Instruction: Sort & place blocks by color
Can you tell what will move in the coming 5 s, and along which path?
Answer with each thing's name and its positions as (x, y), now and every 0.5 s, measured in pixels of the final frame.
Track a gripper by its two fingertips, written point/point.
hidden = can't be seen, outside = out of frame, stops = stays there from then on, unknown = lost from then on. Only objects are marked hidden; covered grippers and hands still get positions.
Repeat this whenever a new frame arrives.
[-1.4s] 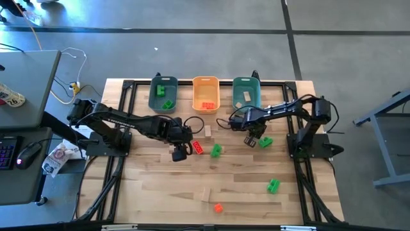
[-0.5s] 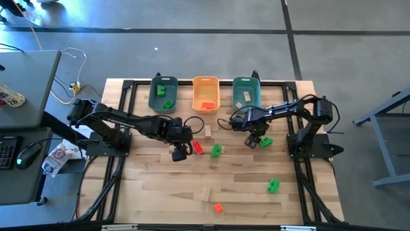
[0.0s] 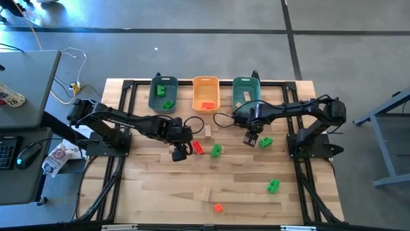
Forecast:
robot's left gripper: (186, 138)/(187, 147) (186, 138)/(187, 147) (186, 138)/(187, 147) (186, 138)/(187, 147) (186, 138)/(187, 147) (186, 138)/(186, 147) (192, 136)/(190, 145) (195, 126)/(193, 135) (196, 125)/(194, 134) (198, 129)/(195, 138) (199, 132)/(194, 140)
robot's right gripper: (252, 135)/(255, 129) (252, 135)/(252, 127) (251, 137)/(251, 128) (252, 138)/(252, 129) (252, 137)/(252, 133) (243, 134)/(244, 130) (235, 114)/(236, 110) (243, 92)/(245, 89) stops

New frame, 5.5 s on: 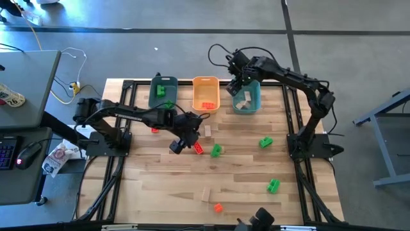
long red brick: (198, 148) (199, 148) (199, 148) (200, 148) (202, 144) (206, 131) (207, 107) (204, 92) (203, 94) (201, 97) (201, 99)
robot's left gripper: (199, 136)/(194, 144) (199, 143)/(193, 150) (200, 143)/(195, 150) (200, 145)/(196, 151) (200, 144)/(198, 147) (203, 133)/(202, 137) (211, 106)/(211, 110) (203, 90)/(205, 93) (203, 94)/(204, 97) (199, 97)/(201, 101) (200, 97)/(202, 102)
robot's right gripper: (234, 86)/(239, 80) (231, 88)/(236, 82) (232, 91)/(237, 85) (230, 100)/(235, 94) (231, 105)/(235, 97) (234, 103)/(238, 95) (235, 115)/(238, 108) (225, 123)/(227, 116) (222, 132)/(222, 125) (220, 146)/(216, 138) (218, 151)/(214, 144)

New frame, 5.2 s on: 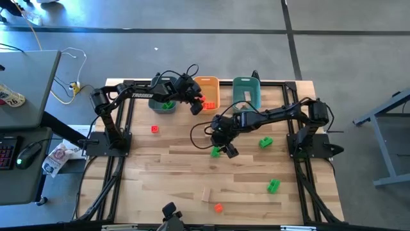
green brick: (216, 151) (216, 151) (218, 153) (219, 156) (218, 155) (218, 154) (214, 148) (208, 136) (203, 121) (201, 110) (200, 106)
robot's left gripper: (200, 97)/(202, 102) (200, 94)/(203, 99) (196, 92)/(198, 98) (195, 92)/(198, 98) (195, 92)/(198, 98) (194, 93)/(197, 99) (195, 96)/(197, 102) (188, 93)/(190, 99) (183, 91)/(184, 98) (182, 101)/(182, 108) (180, 94)/(184, 101)
robot's right gripper: (217, 152)/(213, 145) (217, 153)/(213, 145) (219, 156)/(214, 150) (221, 157)/(217, 151) (222, 155)/(220, 152) (220, 153)/(219, 152) (217, 148)/(216, 147) (209, 137)/(209, 136) (204, 122)/(204, 121) (204, 110)/(204, 109) (204, 106)/(204, 105)

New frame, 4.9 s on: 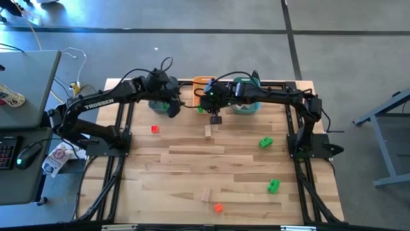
green brick: (201, 107) (196, 102) (192, 100) (189, 100) (188, 99) (188, 98) (186, 96) (180, 92) (169, 90) (167, 90) (165, 89)
robot's left gripper: (181, 95)/(184, 103) (180, 95)/(186, 99) (184, 95)/(189, 99) (185, 97)/(189, 100) (185, 97)/(189, 100) (187, 97)/(188, 99) (186, 96)/(187, 98) (172, 89)/(174, 92) (165, 91)/(168, 94) (162, 89)/(164, 92) (160, 89)/(163, 92)
robot's right gripper: (204, 108)/(204, 106) (198, 102)/(198, 101) (195, 101)/(195, 100) (192, 100)/(192, 99) (191, 100)/(191, 98) (191, 99)/(192, 98) (192, 101)/(192, 95) (199, 110)/(200, 101) (199, 123)/(202, 116) (201, 128)/(206, 123) (206, 129)/(213, 125)

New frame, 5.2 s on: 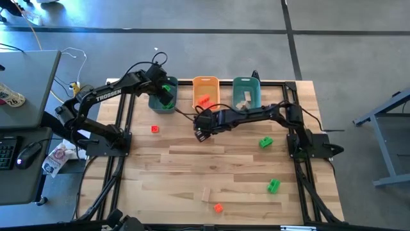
robot's left gripper: (160, 89)/(164, 92) (158, 87)/(163, 92) (162, 82)/(167, 87) (162, 82)/(168, 87) (164, 88)/(168, 93) (169, 97)/(172, 103) (170, 108)/(173, 115) (161, 119)/(163, 126) (157, 124)/(160, 130) (154, 124)/(156, 131) (153, 124)/(155, 130)
robot's right gripper: (206, 130)/(212, 126) (205, 131)/(212, 127) (206, 131)/(212, 128) (205, 134)/(210, 131) (209, 131)/(210, 130) (221, 118)/(222, 117) (240, 101)/(241, 101) (245, 98)/(246, 97) (242, 100)/(243, 100) (239, 104)/(242, 101) (239, 104)/(243, 100)

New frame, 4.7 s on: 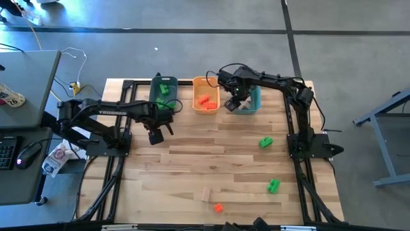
robot's left gripper: (154, 124)/(156, 131) (152, 123)/(154, 130) (152, 124)/(153, 131) (153, 125)/(154, 131) (153, 126)/(154, 129) (154, 124)/(154, 128) (161, 120)/(161, 124) (181, 111)/(182, 114) (192, 101)/(193, 105) (194, 96)/(195, 100) (197, 94)/(198, 98)
robot's right gripper: (238, 105)/(243, 101) (239, 103)/(243, 99) (239, 103)/(243, 99) (239, 103)/(243, 99) (239, 104)/(243, 99) (239, 104)/(243, 99) (238, 106)/(242, 102) (229, 101)/(233, 95) (215, 99)/(219, 94) (201, 99)/(205, 95) (196, 96)/(200, 92)

